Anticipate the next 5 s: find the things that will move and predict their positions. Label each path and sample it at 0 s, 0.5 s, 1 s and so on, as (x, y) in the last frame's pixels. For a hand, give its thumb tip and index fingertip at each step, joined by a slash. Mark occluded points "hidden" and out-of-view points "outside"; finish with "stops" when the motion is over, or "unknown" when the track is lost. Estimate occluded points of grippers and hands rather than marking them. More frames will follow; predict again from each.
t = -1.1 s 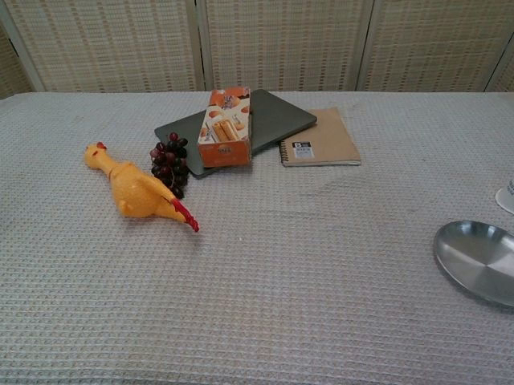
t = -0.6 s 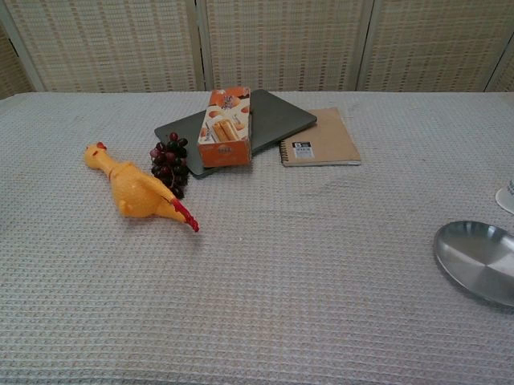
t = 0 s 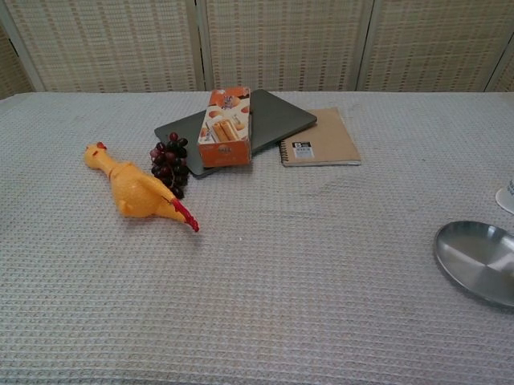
white paper cup with blue stripe: (511, 195) (511, 195) (511, 195) (511, 195) (511, 195) (511, 195) (511, 195) (510, 193) (503, 188) (474, 213) (471, 229)
right hand: outside outside outside outside (512, 184)/(500, 163) outside outside outside outside (478, 231)/(448, 196) (480, 241)/(451, 207)

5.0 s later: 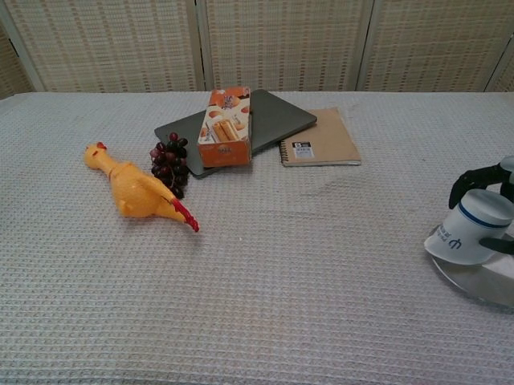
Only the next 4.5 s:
white paper cup with blue stripe: (471, 229) (483, 239) (488, 244) (483, 237) (489, 247) (487, 241) (500, 244) (510, 198) (512, 213) (512, 213)
right hand: (480, 241)/(451, 207) (493, 252)/(463, 219) (499, 261)/(468, 227) (490, 255)/(462, 223) (497, 266)/(467, 233) (494, 259)/(465, 227) (508, 277)/(475, 242) outside outside outside

